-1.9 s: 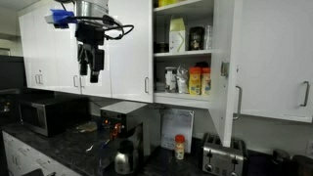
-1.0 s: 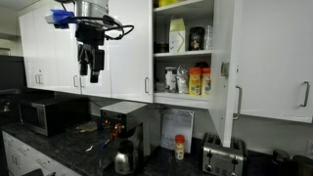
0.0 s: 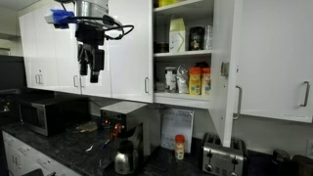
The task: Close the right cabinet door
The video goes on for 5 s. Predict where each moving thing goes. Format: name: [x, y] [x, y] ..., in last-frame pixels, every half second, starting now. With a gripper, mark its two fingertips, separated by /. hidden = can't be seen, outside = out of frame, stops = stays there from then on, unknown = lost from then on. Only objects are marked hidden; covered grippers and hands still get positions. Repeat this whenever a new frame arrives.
gripper: [94, 82]/[84, 76] [94, 82]/[84, 76] [98, 82]/[89, 76] [119, 80]/[106, 75] [138, 69]/[121, 67] [159, 57]/[141, 59] [160, 57]/[142, 58] [170, 60]/[151, 61] [191, 44]/[169, 49] [207, 31]/[180, 36] [217, 28]/[186, 31]

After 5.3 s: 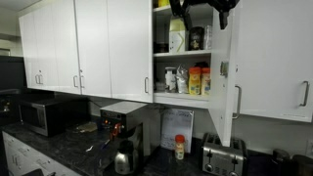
white cabinet door with metal handle: [225, 66] [225, 66] [225, 66] [225, 66] [225, 66] [225, 66] [225, 66] [225, 66] [219, 68] [213, 69] [205, 67]
gripper: [224, 27]/[191, 30] [222, 31]/[190, 31] [223, 32]/[191, 31] [222, 36]/[191, 34] [232, 30]/[199, 30] [243, 32]/[209, 31] [246, 35]/[212, 33] [240, 41]/[207, 35] [231, 44]/[200, 38] [217, 46]/[189, 39] [206, 43]/[178, 37]

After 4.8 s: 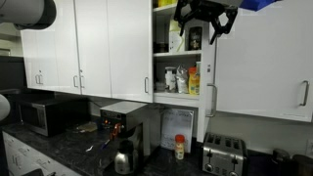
white cabinet door with metal handle: [208, 68] [200, 65] [193, 62] [187, 61] [184, 60] [182, 59] stops
gripper: [211, 44]/[183, 37] [195, 44]/[168, 38] [178, 50]/[153, 44] [168, 57]/[145, 52] [158, 61]/[136, 57] [150, 62]/[129, 58] [143, 66]/[123, 63] [140, 70]/[121, 67] [140, 68]/[120, 66] [143, 66]/[123, 66] [153, 61]/[132, 66]

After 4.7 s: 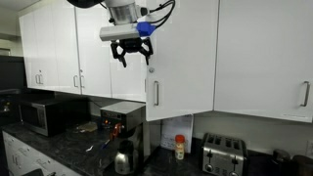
gripper: [147, 64]/[127, 67] [155, 61]/[134, 66] [153, 62]/[133, 65] [152, 62]/[133, 64] [150, 64]/[132, 66] [151, 71]/[134, 72] [155, 76]/[139, 78] [155, 76]/[139, 77] [154, 73]/[139, 75] [155, 75]/[140, 77] [160, 75]/[144, 79]

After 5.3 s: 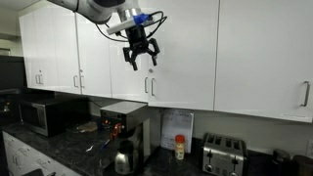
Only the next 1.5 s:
gripper: [155, 65]/[137, 70] [132, 53]/[114, 57] [114, 54]/[99, 55] [114, 54]/[99, 55]

